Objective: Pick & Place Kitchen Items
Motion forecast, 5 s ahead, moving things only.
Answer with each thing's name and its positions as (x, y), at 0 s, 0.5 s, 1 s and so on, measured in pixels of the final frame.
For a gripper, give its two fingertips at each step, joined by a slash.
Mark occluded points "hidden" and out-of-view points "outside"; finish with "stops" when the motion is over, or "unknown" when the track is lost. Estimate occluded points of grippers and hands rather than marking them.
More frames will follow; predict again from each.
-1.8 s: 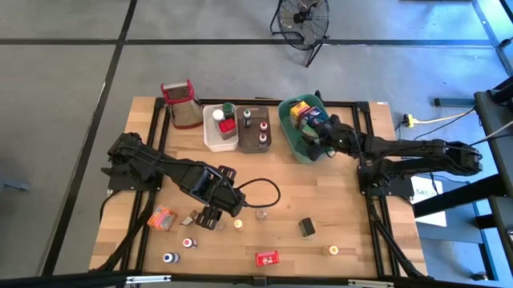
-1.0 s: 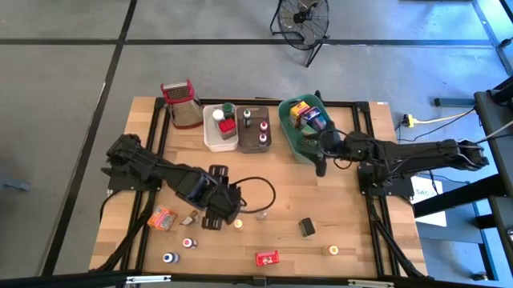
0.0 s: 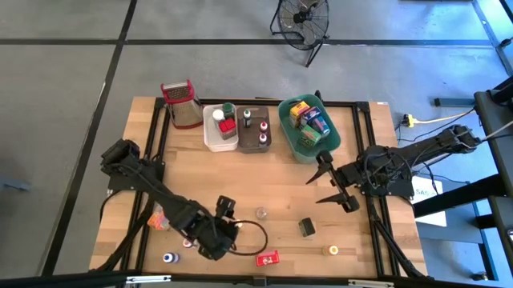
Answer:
robot's left gripper: (235, 219)/(229, 235) (241, 220)/(234, 236) (242, 217)/(235, 232) (244, 219)/(237, 234) (243, 219)/(236, 233) (243, 218)/(237, 230) (242, 222)/(238, 230) (242, 216)/(238, 223) (249, 161)/(246, 168) (248, 123)/(249, 129) (245, 124)/(247, 130)

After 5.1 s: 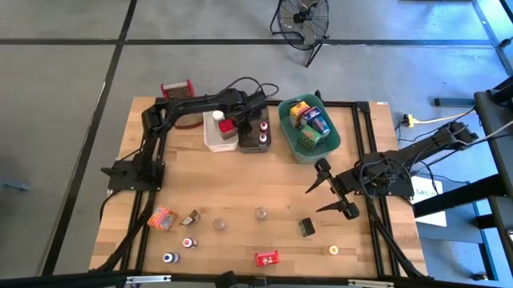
robot's left gripper: (242, 126)/(245, 131) (243, 127)/(245, 132) (244, 128)/(247, 134) (244, 129)/(247, 137) (244, 129)/(248, 139) (242, 126)/(246, 136) (241, 118)/(246, 130) (245, 151)/(245, 167) (225, 180)/(223, 198) (203, 165)/(206, 181) (204, 166)/(207, 182)
robot's right gripper: (316, 212)/(305, 194) (315, 211)/(305, 193) (314, 210)/(305, 191) (314, 210)/(304, 191) (314, 210)/(304, 191) (314, 210)/(304, 191) (313, 211)/(303, 193) (316, 223)/(309, 204) (311, 218)/(310, 199) (312, 202)/(320, 188) (310, 203)/(317, 189)

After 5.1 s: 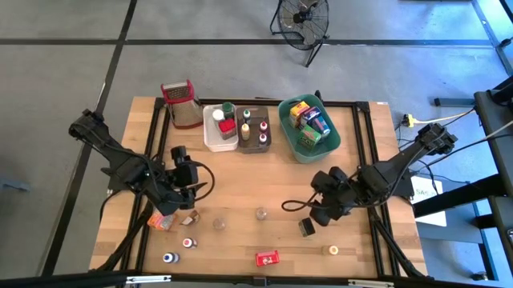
black-lidded spice container: (307, 228) (307, 228) (307, 228) (307, 228) hidden hidden hidden hidden hidden hidden (285, 214)
robot's left gripper: (204, 166)/(207, 182) (204, 166)/(207, 182) (204, 166)/(207, 182) (204, 167)/(207, 183) (204, 168)/(206, 184) (203, 168)/(206, 184) (203, 169)/(206, 185) (203, 169)/(206, 185) (203, 169)/(206, 185) (203, 168)/(206, 184) (210, 177)/(211, 194)
robot's right gripper: (308, 205)/(315, 191) (303, 208)/(310, 191) (306, 209)/(315, 192) (306, 216)/(318, 201) (303, 228)/(314, 213) (301, 230)/(313, 215) (301, 231)/(311, 216) (305, 229)/(311, 219) (306, 227)/(309, 221) (305, 229)/(308, 222) (294, 219)/(296, 211)

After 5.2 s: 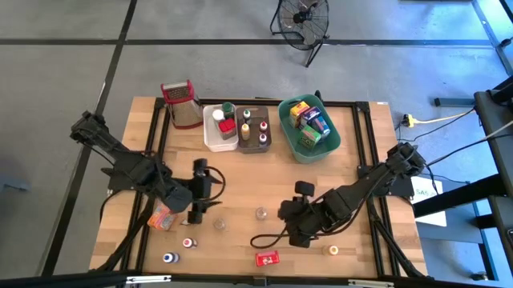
black-lidded spice container: (285, 214) (276, 213) (269, 213) (268, 212) (268, 212) (267, 212) (270, 217) (270, 224) stops
robot's left gripper: (224, 184)/(222, 201) (256, 201)/(252, 218) (272, 206)/(269, 223) (274, 205)/(270, 219) (273, 208)/(271, 216) (272, 210)/(270, 218) (270, 210)/(268, 219) (267, 215)/(266, 224) (269, 215)/(268, 225) stops
robot's right gripper: (288, 218)/(289, 210) (275, 219)/(275, 210) (274, 216)/(273, 208) (272, 216)/(272, 208) (272, 215)/(272, 207) (271, 218)/(271, 201) (280, 218)/(281, 196) (291, 220)/(298, 199) (286, 229)/(293, 207) (268, 242)/(269, 218) (267, 240)/(266, 224)

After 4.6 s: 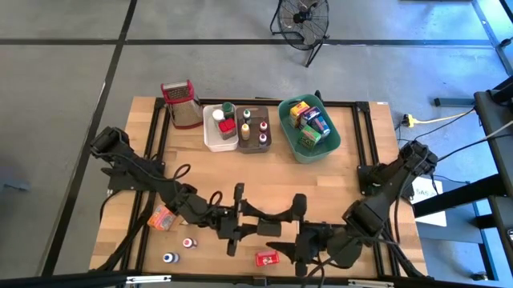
black-lidded spice container: (269, 226) (269, 227) (273, 228) (275, 225) (269, 216) (270, 214) (270, 212) (266, 205) (244, 178) (231, 162) hidden
robot's left gripper: (270, 217)/(269, 226) (270, 220)/(268, 229) (269, 214)/(268, 227) (252, 201)/(254, 216) (264, 201)/(261, 217) (271, 206)/(269, 222) (271, 206)/(269, 215) (270, 205)/(269, 214) (251, 200)/(250, 209) (227, 136)/(230, 144) (213, 126)/(218, 130)
robot's right gripper: (267, 245)/(266, 222) (267, 238)/(266, 225) (268, 234)/(268, 225) (273, 225)/(274, 216) (267, 218)/(267, 209) (267, 217)/(268, 208) (267, 216)/(268, 207) (269, 218)/(270, 204) (276, 230)/(276, 207) (283, 233)/(282, 210) (286, 237)/(285, 213)

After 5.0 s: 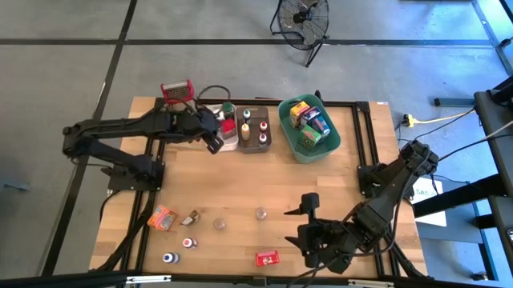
robot's left gripper: (213, 126)/(218, 130) (209, 123)/(214, 125) (206, 118)/(212, 120) (206, 116)/(212, 118) (210, 119)/(216, 121) (215, 121)/(221, 123) (215, 122)/(222, 124) (215, 121)/(222, 123) (225, 124)/(230, 128) (224, 127)/(228, 134) (223, 127)/(228, 133)

